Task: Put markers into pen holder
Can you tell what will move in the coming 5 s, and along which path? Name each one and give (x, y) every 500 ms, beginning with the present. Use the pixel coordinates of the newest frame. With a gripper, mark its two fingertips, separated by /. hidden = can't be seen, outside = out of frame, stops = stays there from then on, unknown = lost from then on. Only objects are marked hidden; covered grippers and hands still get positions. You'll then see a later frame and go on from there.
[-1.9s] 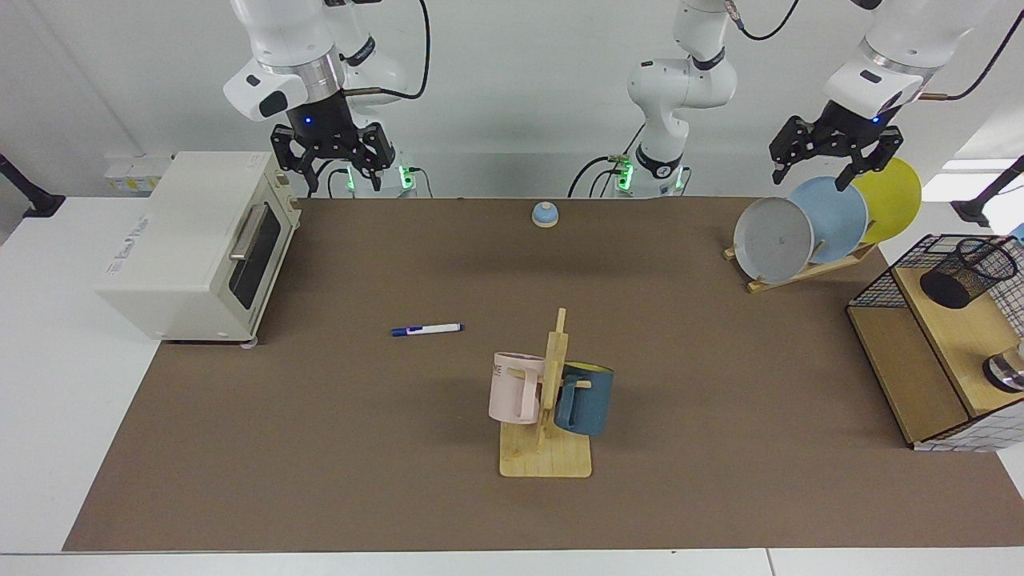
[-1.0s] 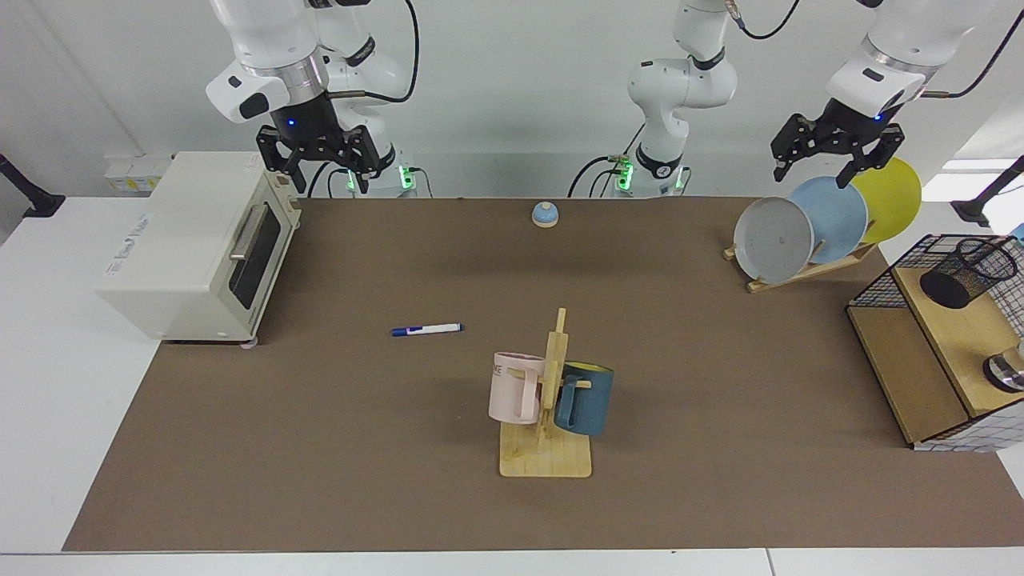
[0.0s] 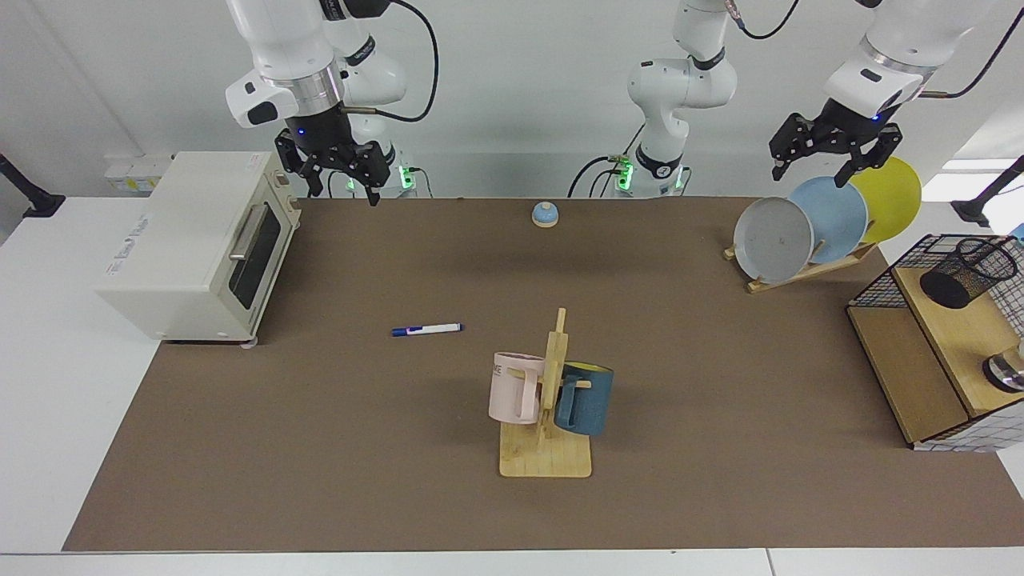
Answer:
robot's right gripper: (321, 196)/(374, 205) (344, 218)/(377, 244) (371, 247)/(387, 279) (389, 275)/(399, 306) (403, 294)/(412, 325) (411, 315)/(419, 345) (438, 308)/(448, 338) (428, 312)/(436, 345) (426, 316)/(436, 350) (421, 325)/(429, 358) (422, 327)/(430, 357)

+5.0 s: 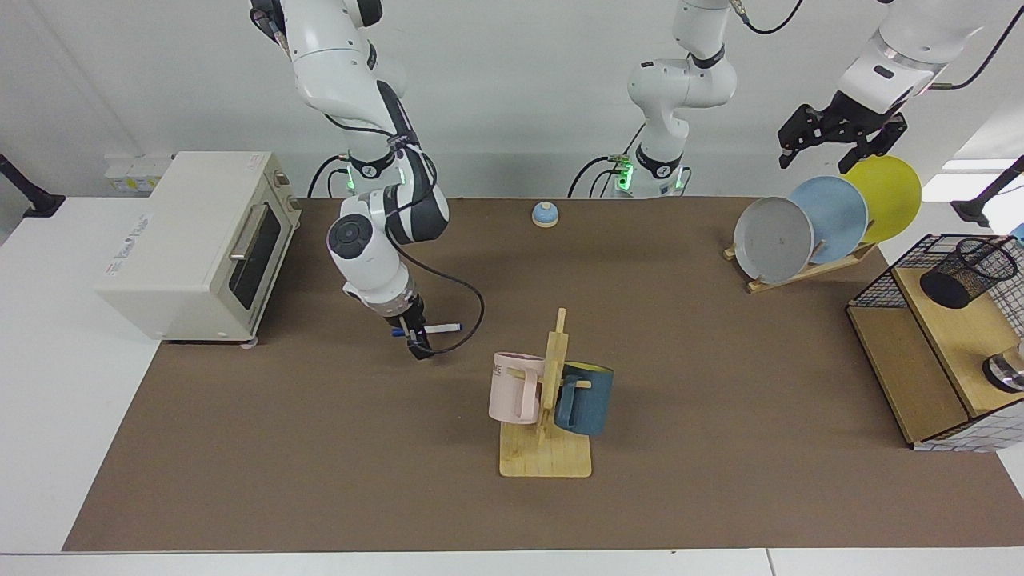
white marker with blue cap: (427, 330) (427, 333) (425, 339) (419, 338) (405, 293) (409, 238) (440, 200) (467, 192) (490, 195) (506, 196) (510, 195)
robot's left gripper: (785, 166)/(840, 170) (784, 166)/(839, 170) (783, 165)/(838, 170) (781, 165)/(837, 169) (782, 165)/(837, 169) (780, 163)/(835, 168) (761, 163)/(817, 170) (712, 160)/(767, 178) (632, 164)/(675, 197) (549, 160)/(577, 194) (505, 187)/(525, 220)
robot's right gripper: (422, 327)/(430, 357) (422, 333)/(427, 354) (423, 342)/(424, 348) (416, 340)/(418, 346) (401, 293)/(404, 299) (402, 242)/(405, 248) (434, 200)/(438, 206) (463, 196)/(465, 202) (485, 202)/(487, 208) (504, 199)/(506, 205) (506, 198)/(508, 204)

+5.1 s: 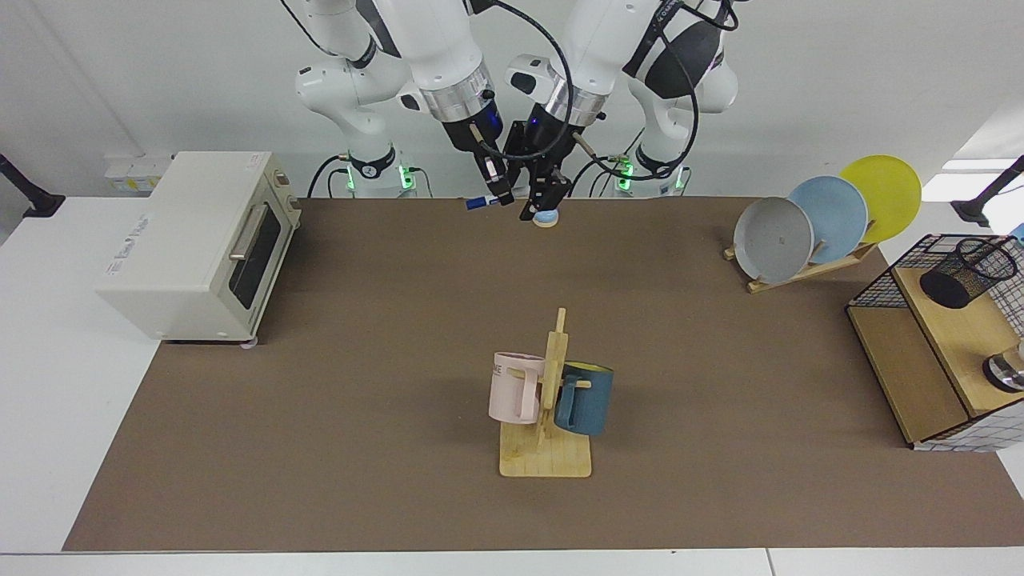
white marker with blue cap: (510, 195) (509, 197) (506, 203) (508, 207) (527, 221) (561, 239) (623, 244) (734, 236) (854, 225) (958, 199) (1015, 196)
robot's left gripper: (506, 189)/(525, 221) (508, 192)/(525, 221) (513, 203)/(519, 214) (518, 207)/(523, 215) (537, 219)/(542, 227) (570, 235)/(576, 242) (631, 239)/(640, 245) (736, 225)/(747, 230) (871, 208)/(885, 212) (982, 172)/(996, 175) outside
robot's right gripper: (506, 198)/(508, 204) (503, 201)/(505, 207) (500, 208)/(502, 214) (497, 203)/(502, 219) (467, 194)/(480, 231) (400, 198)/(430, 225) (372, 195)/(420, 207) (335, 208)/(392, 209) (322, 211)/(381, 212) (309, 202)/(368, 203) (317, 198)/(375, 200)

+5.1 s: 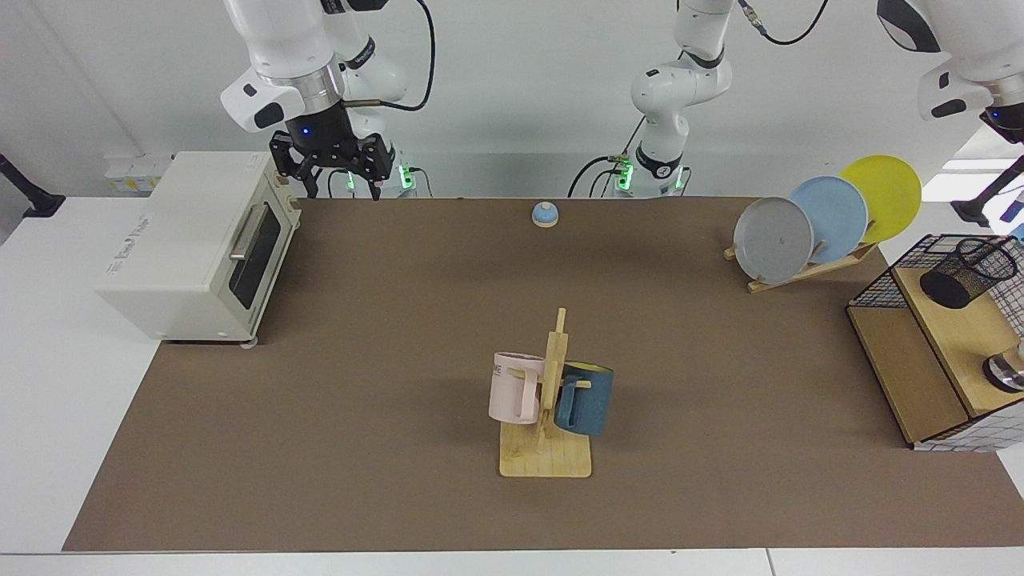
white marker with blue cap: (1022, 197) hidden hidden (1019, 251) (997, 261) (979, 271) stops
robot's left gripper: outside outside outside outside outside (1009, 258)/(1017, 266) (1000, 260)/(1007, 268) (994, 261)/(1002, 269) (994, 260)/(1001, 269) (989, 257)/(1002, 272) (1015, 239)/outside

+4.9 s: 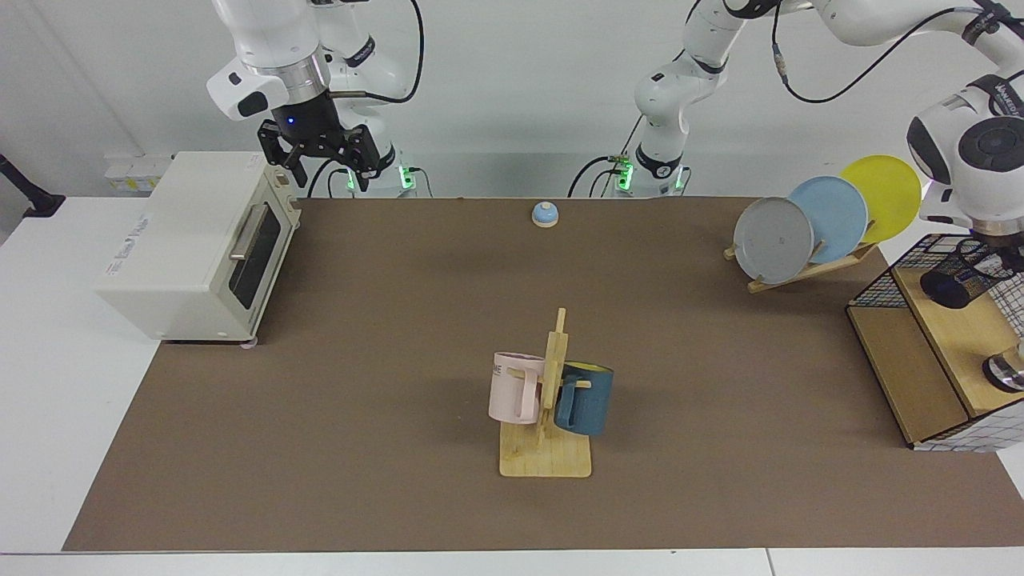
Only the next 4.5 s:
robot's left gripper: (1000, 251)/(1014, 265) outside (968, 185)/outside (847, 191)/(911, 212) (799, 193)/(860, 203) (756, 188)/(814, 196) (759, 186)/(818, 193) (763, 186)/(820, 193) stops

